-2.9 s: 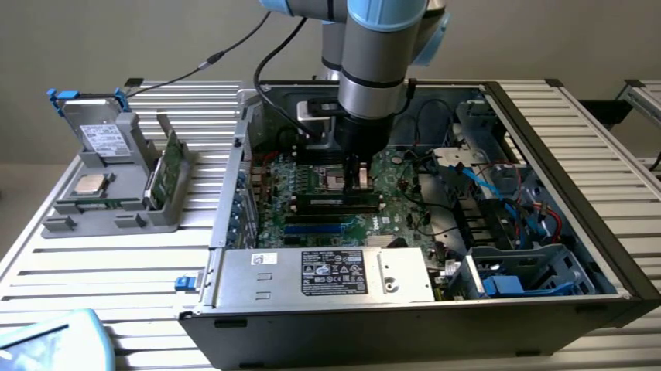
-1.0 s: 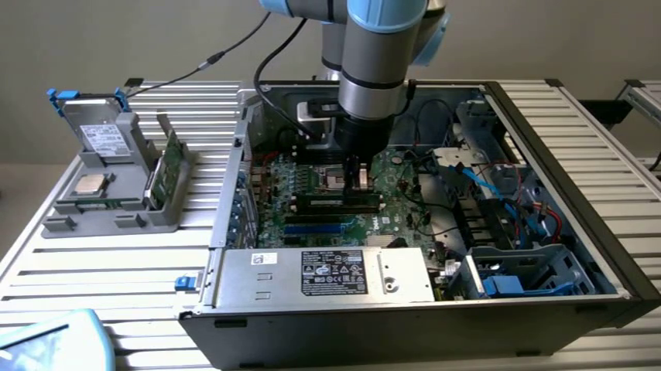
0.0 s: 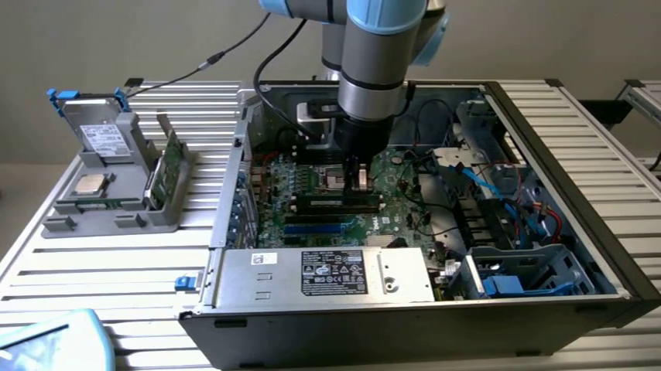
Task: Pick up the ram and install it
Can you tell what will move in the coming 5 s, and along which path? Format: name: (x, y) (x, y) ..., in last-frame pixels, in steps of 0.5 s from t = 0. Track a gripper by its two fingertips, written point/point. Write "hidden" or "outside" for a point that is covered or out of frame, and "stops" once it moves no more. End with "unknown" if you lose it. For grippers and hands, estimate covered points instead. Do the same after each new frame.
metal CPU socket lever: (348, 193) (348, 193) (348, 194) (348, 194) (348, 194) (348, 195) (348, 195) (348, 195) (350, 194) (355, 191) (362, 185)

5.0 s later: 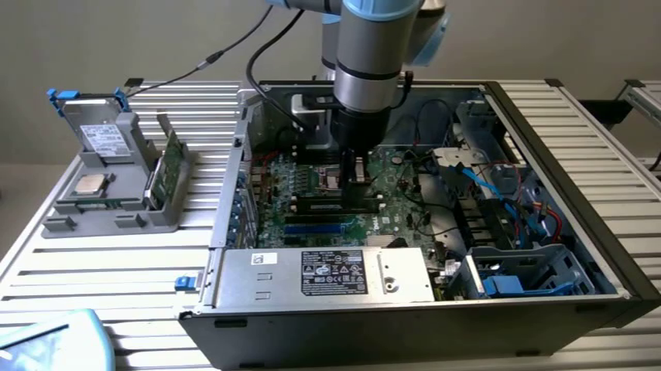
gripper: (345, 187)/(347, 204) (344, 187)/(347, 203) (344, 187)/(347, 203) (344, 187)/(347, 203) (344, 192)/(346, 199) (345, 195)/(345, 195) (348, 195)/(348, 195) (357, 194)/(357, 194) stops

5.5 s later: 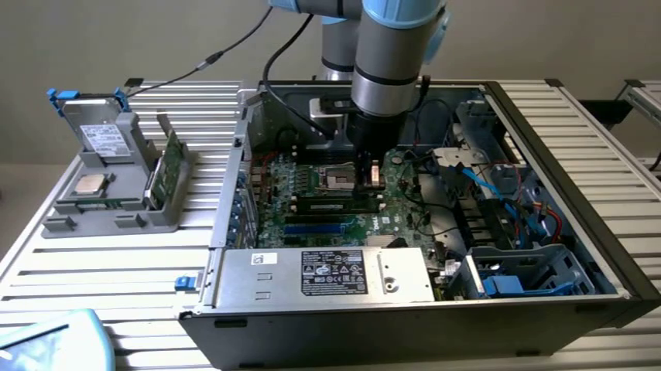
gripper: (360, 197)/(360, 197) (359, 197)/(359, 197) (359, 198)/(359, 198) (359, 198)/(359, 198) (359, 198)/(359, 198) (357, 198)/(357, 198) (351, 198)/(351, 198) (344, 198)/(344, 198) stops

